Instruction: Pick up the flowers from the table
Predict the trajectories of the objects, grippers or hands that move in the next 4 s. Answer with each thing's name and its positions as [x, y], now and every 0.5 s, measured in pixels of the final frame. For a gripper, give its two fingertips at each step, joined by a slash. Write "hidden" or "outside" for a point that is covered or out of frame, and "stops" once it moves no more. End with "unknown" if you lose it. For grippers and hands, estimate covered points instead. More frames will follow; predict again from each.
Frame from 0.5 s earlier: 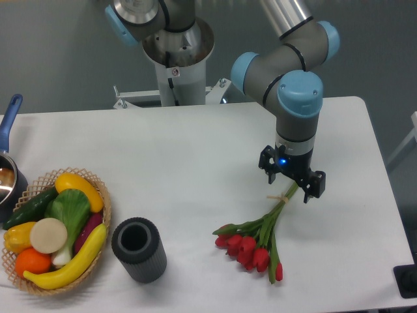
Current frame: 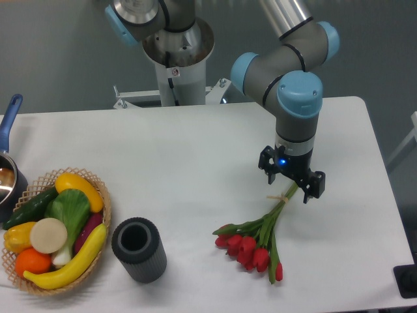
bunch of red tulips: [259, 233] [259, 233] [259, 233] [259, 234] [260, 234] [261, 235] [261, 237] [267, 240] [283, 241]
gripper: [305, 200]/[273, 182] [302, 202]/[270, 184] [296, 211]/[265, 193] [286, 208]/[257, 190] [284, 222]/[255, 204] [284, 225]/[263, 213] [275, 223]/[275, 223] [276, 223]/[275, 223] [296, 222]/[295, 221]

